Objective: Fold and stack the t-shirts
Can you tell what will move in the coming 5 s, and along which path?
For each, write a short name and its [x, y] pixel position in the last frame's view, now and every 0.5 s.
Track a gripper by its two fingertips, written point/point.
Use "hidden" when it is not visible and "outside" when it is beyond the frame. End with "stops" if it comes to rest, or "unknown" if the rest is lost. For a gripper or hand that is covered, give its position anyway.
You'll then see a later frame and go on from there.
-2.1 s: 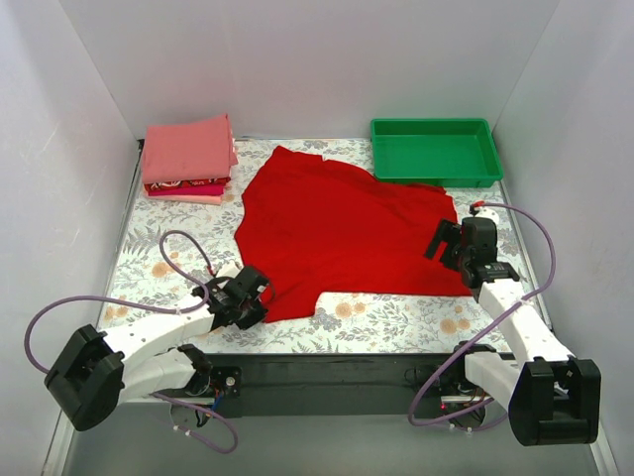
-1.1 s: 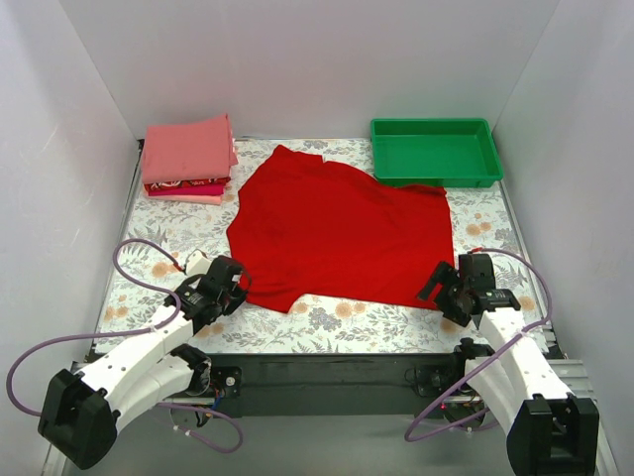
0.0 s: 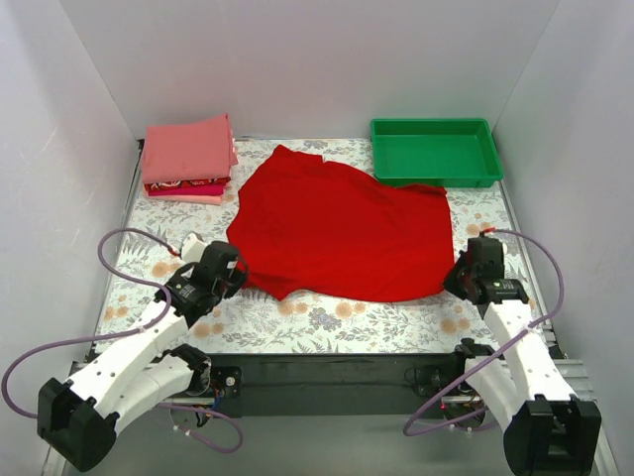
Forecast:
red t-shirt: [335, 233] [334, 207] [323, 230] [310, 275] [343, 303] [337, 290] [338, 282] stops
robot's left gripper: [242, 274]/[243, 273] [212, 194]/[213, 192] [112, 139]/[112, 138] [128, 110]/[130, 109] [263, 185]/[264, 185] [275, 181]/[277, 180] [275, 175]/[284, 174] [254, 200]/[279, 192] [254, 233]/[278, 221] [248, 235]/[271, 220] [227, 231]/[248, 214]
robot's right gripper: [445, 283]/[445, 283] [483, 209]/[483, 209] [552, 183]/[552, 183] [536, 178]/[536, 178] [449, 221]/[449, 221] [441, 208]/[441, 208] [443, 199]/[443, 199] [431, 200]/[460, 210] [422, 229]/[451, 239] [420, 239]/[449, 249] [421, 238]/[449, 248]

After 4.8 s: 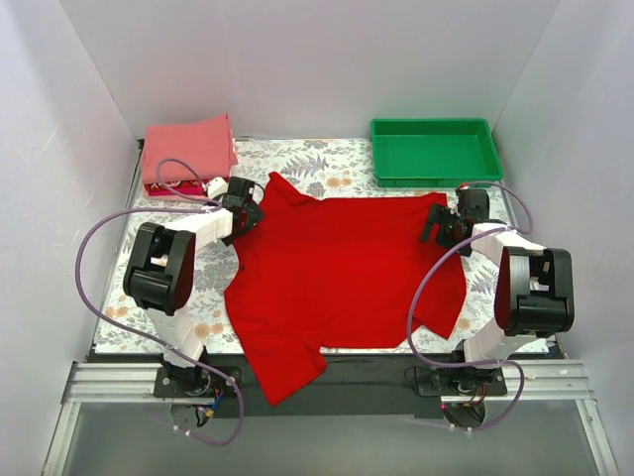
red t-shirt: [337, 280] [335, 273] [335, 273] [335, 273] [335, 273] [335, 273] [334, 272] [332, 270] [329, 268] stops
robot's left gripper: [231, 237]/[253, 220] [228, 224]/[251, 209] [236, 238]/[260, 220] [238, 265]/[261, 245] [227, 255]/[250, 234] [252, 247]/[277, 228] [252, 257]/[277, 239] [240, 256]/[265, 236] [235, 248]/[257, 227] [231, 244]/[253, 223] [237, 223]/[261, 204]
robot's right gripper: [421, 239]/[449, 248] [421, 236]/[450, 246] [424, 242]/[453, 252] [425, 263]/[454, 275] [430, 256]/[460, 267] [401, 299]/[427, 311] [416, 303]/[444, 320] [425, 290]/[457, 306] [407, 257]/[437, 266] [406, 237]/[436, 244] [401, 212]/[429, 212]

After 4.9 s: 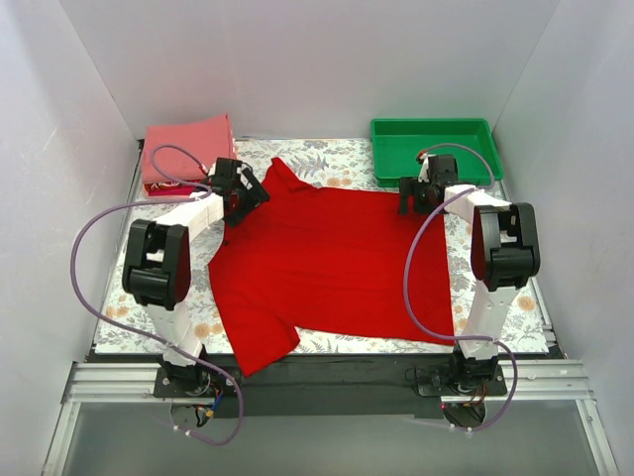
robot's left gripper: [243, 219]/[267, 201] [250, 219]/[273, 201] [247, 224]/[271, 205] [255, 310]/[285, 293] [240, 367]/[268, 363] [238, 372]/[253, 371] [249, 369]/[261, 367] [251, 370]/[267, 368] [254, 374]/[260, 373] [263, 360]/[265, 360] [273, 335]/[275, 334]
robot's right gripper: [400, 211]/[428, 210] [401, 197]/[429, 194] [401, 195]/[429, 192] [415, 195]/[447, 200] [415, 228]/[446, 235] [416, 263]/[447, 271] [414, 290]/[445, 298] [416, 289]/[448, 297] [413, 292]/[444, 303] [416, 303]/[445, 320] [415, 310]/[438, 327]

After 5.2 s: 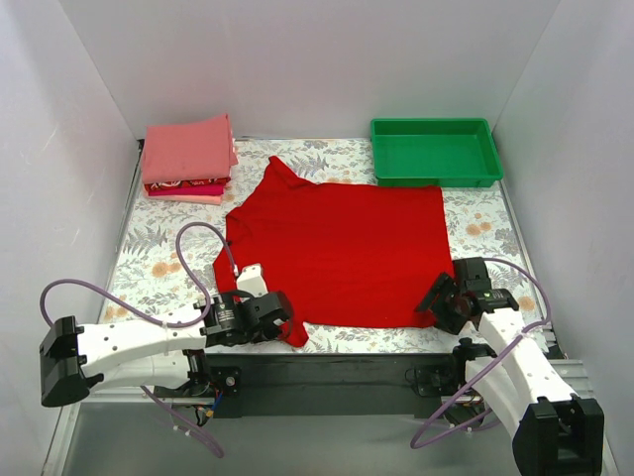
red t-shirt: [334, 257] [334, 255] [334, 252] [336, 245] [337, 237] [339, 231] [338, 231] [338, 231] [337, 235] [325, 260] [325, 260]
robot's left gripper: [274, 328]/[276, 327] [277, 310]/[279, 310] [275, 296]/[277, 295] [274, 263]/[276, 262] [270, 233]/[271, 232] [269, 217]/[270, 217] [258, 208]/[285, 199] [257, 218]/[285, 204] [253, 270]/[277, 250] [238, 310]/[262, 285] [245, 235]/[272, 214]
robot's right gripper: [416, 308]/[435, 323] [427, 312]/[430, 315] [432, 312]/[432, 312] [431, 289]/[431, 289] [430, 267]/[430, 267] [428, 248]/[428, 248] [417, 220]/[448, 230] [402, 244]/[432, 252] [399, 258]/[427, 265] [399, 276]/[428, 282] [405, 248]/[434, 253]

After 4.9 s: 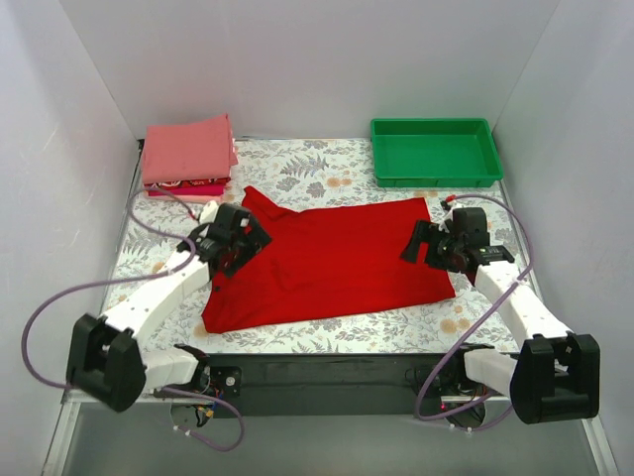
robot's left gripper: [241, 264]/[267, 241] [240, 205]/[264, 188] [244, 198]/[260, 189] [243, 192]/[255, 185] [240, 185]/[254, 179] [248, 182]/[250, 182] [248, 188]/[250, 187] [249, 190]/[251, 190] [248, 190]/[249, 189] [247, 183]/[249, 182] [245, 195]/[246, 195]
robot's right gripper: [402, 255]/[430, 261] [407, 249]/[438, 253] [407, 251]/[438, 255] [409, 252]/[439, 256] [410, 253]/[440, 257] [411, 253]/[443, 258] [411, 206]/[441, 211] [409, 197]/[431, 199] [413, 197]/[425, 198] [421, 198]/[421, 198] [423, 195]/[423, 195]

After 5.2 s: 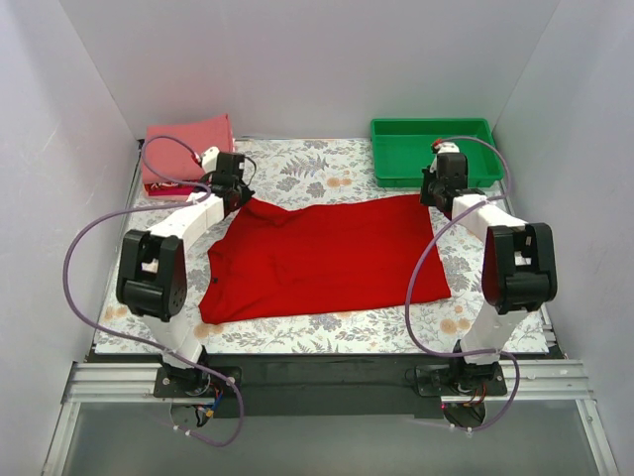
red t-shirt: [322, 258] [325, 263] [329, 269] [328, 275] [325, 277] [326, 275] [340, 251] [343, 243] [346, 237] stops
robot's left gripper: [241, 198]/[243, 197] [235, 222]/[236, 220] [228, 237]/[230, 235] [230, 278]/[231, 276] [222, 287]/[238, 258] [252, 291]/[273, 267] [287, 208]/[308, 187] [314, 178]/[336, 163] [326, 169]/[346, 154] [306, 173]/[335, 157] [295, 304]/[327, 295]
robot's right gripper: [425, 195]/[425, 195] [434, 198]/[434, 198] [436, 194]/[436, 194] [439, 211]/[439, 211] [430, 221]/[464, 224] [388, 245]/[415, 245] [378, 285]/[403, 283] [352, 340]/[369, 330] [344, 333]/[364, 324] [361, 287]/[390, 284] [376, 311]/[407, 307]

